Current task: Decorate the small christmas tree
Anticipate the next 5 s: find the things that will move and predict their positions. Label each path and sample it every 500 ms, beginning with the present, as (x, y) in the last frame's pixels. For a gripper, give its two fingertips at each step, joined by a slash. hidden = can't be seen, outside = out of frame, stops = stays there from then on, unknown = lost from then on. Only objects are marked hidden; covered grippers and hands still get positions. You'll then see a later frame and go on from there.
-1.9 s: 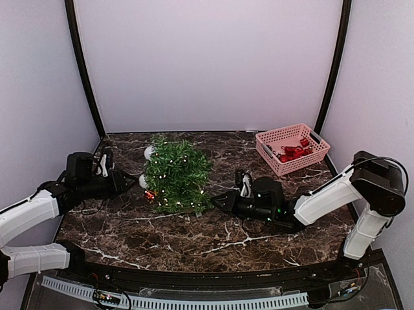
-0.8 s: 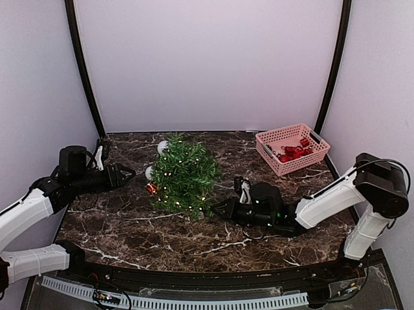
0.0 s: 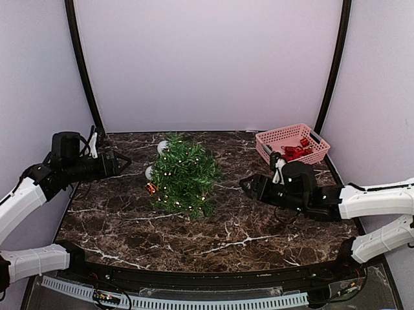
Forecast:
pink plastic basket: (292, 149) (292, 149) (292, 149) (292, 149) (295, 166) (295, 176) stops
red ribbon bow: (300, 152) hidden hidden hidden hidden hidden (307, 177) (307, 177) (308, 174) (308, 165) (283, 155)
red star tree topper: (294, 152) hidden hidden hidden hidden hidden (304, 181) stops
robot's left gripper: (116, 166)/(130, 161) (96, 147)/(113, 143) (88, 145)/(106, 144) (87, 146)/(106, 145) (87, 146)/(106, 145) (87, 146)/(106, 145) (86, 146)/(105, 145) (86, 146)/(105, 145) (85, 146)/(104, 145) (85, 145)/(104, 144) (112, 136)/(125, 139)
robot's right gripper: (241, 181)/(256, 187) (283, 137)/(300, 142) (290, 141)/(304, 143) (281, 152)/(294, 152) (281, 175)/(294, 174) (291, 189)/(306, 191) (302, 170)/(315, 172) (304, 175)/(316, 177) (307, 173)/(308, 173) (318, 144)/(319, 144) (281, 131)/(281, 132)

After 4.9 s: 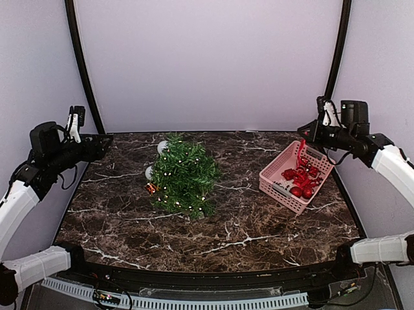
red ribbon bow: (301, 154) (234, 159) (207, 152) (196, 151) (188, 151) (195, 188) (198, 207) (200, 204) (205, 194) (185, 179) (181, 175)
robot's left gripper: (98, 136)/(113, 137) (146, 138)/(151, 145) (187, 151)/(186, 164) (201, 157)/(199, 165) (190, 162)/(190, 162) (191, 208)/(191, 209) (191, 219)/(191, 219) (192, 213)/(191, 220) (151, 173)/(160, 179) (152, 170)/(160, 174) (156, 173)/(163, 175)
robot's right gripper: (298, 131)/(298, 131) (223, 136)/(223, 136) (190, 120)/(190, 120) (189, 120)/(189, 119) (213, 130)/(214, 122) (212, 173)/(213, 163) (200, 200)/(199, 194) (198, 199)/(198, 199) (208, 186)/(208, 186) (186, 171)/(186, 171) (184, 167)/(184, 167)

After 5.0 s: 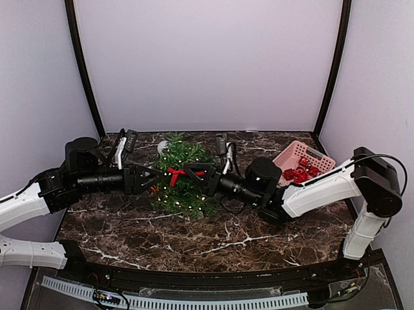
robot's left gripper: (156, 173)/(163, 175) (159, 174)/(166, 177) (161, 178)/(168, 181) (169, 181)/(174, 184) (170, 182)/(170, 182) (169, 181)/(169, 181) (168, 183)/(170, 184) (162, 180)/(169, 181) (150, 177)/(161, 180) (127, 144)/(142, 143) (102, 145)/(116, 140)
robot's right gripper: (184, 167)/(184, 167) (187, 174)/(187, 174) (188, 176)/(188, 176) (187, 173)/(187, 173) (185, 172)/(186, 171) (185, 172)/(185, 172) (184, 174)/(188, 172) (186, 173)/(195, 170) (204, 164)/(215, 161) (266, 137)/(285, 141) (315, 175)/(333, 184)

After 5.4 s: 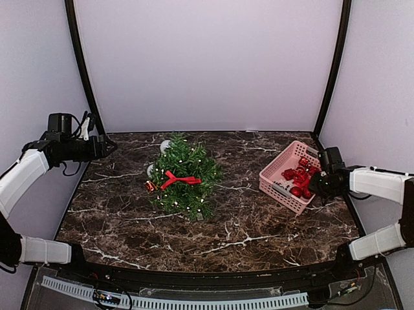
pink plastic basket: (296, 177) (289, 185) (280, 195) (274, 205) (272, 209) (272, 209) stops
red star tree topper: (304, 181) (293, 187) (282, 195) (278, 205) (278, 209) (278, 210) (278, 210) (275, 210) (272, 209) stops
robot's right gripper: (313, 186)/(319, 189) (314, 187)/(315, 187) (306, 197)/(307, 197) (297, 210)/(307, 215) (283, 190)/(297, 195) (273, 198)/(285, 199) (280, 206)/(289, 208) (273, 200)/(280, 203) (277, 198)/(282, 200) (272, 200)/(277, 201) (269, 198)/(272, 198)

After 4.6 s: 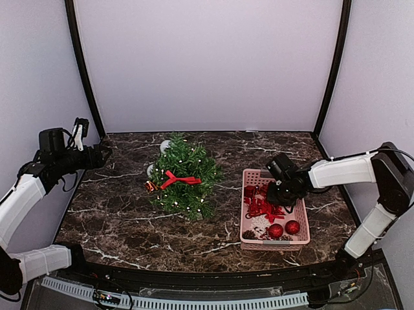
red star tree topper: (272, 209) (272, 206) (274, 205) (278, 203) (281, 182) (276, 177) (274, 178) (272, 180) (270, 182) (263, 171) (239, 122)
robot's left gripper: (96, 151)/(111, 151) (96, 151)/(111, 151) (100, 143)/(114, 143) (147, 140)/(159, 149) (203, 146)/(218, 157) (243, 158)/(262, 164) (256, 167)/(270, 171) (258, 168)/(270, 170) (266, 170)/(266, 170) (258, 166)/(259, 166) (222, 109)/(223, 109)
robot's right gripper: (271, 199)/(276, 200) (269, 198)/(271, 198) (281, 175)/(283, 175) (281, 185)/(283, 184) (282, 167)/(284, 167) (274, 159)/(276, 158) (273, 158)/(275, 158) (270, 159)/(272, 158) (268, 160)/(271, 159) (272, 148)/(288, 147) (260, 141)/(265, 142)

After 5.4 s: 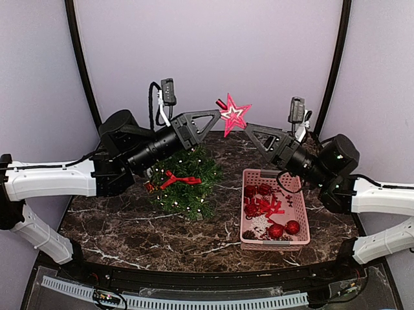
red star tree topper: (233, 115) (232, 114) (230, 124) (225, 149) (217, 173) (211, 164) (205, 156) (200, 145) (197, 135) (196, 132) (191, 129)
robot's left gripper: (218, 113)/(218, 113) (217, 111)/(217, 111) (211, 118)/(217, 115) (183, 121)/(196, 127) (211, 168)/(216, 184) (217, 177)/(217, 179) (207, 176)/(208, 177) (189, 128)/(189, 129) (185, 122)/(185, 122) (172, 125)/(183, 129) (166, 138)/(175, 143)
robot's right gripper: (246, 129)/(245, 127) (241, 126)/(241, 126) (243, 123)/(243, 123) (245, 134)/(245, 134) (227, 181)/(227, 181) (226, 188)/(226, 188) (234, 185)/(240, 171) (215, 149)/(218, 143) (206, 128)/(206, 127) (211, 123)/(211, 123) (196, 122)/(196, 122)

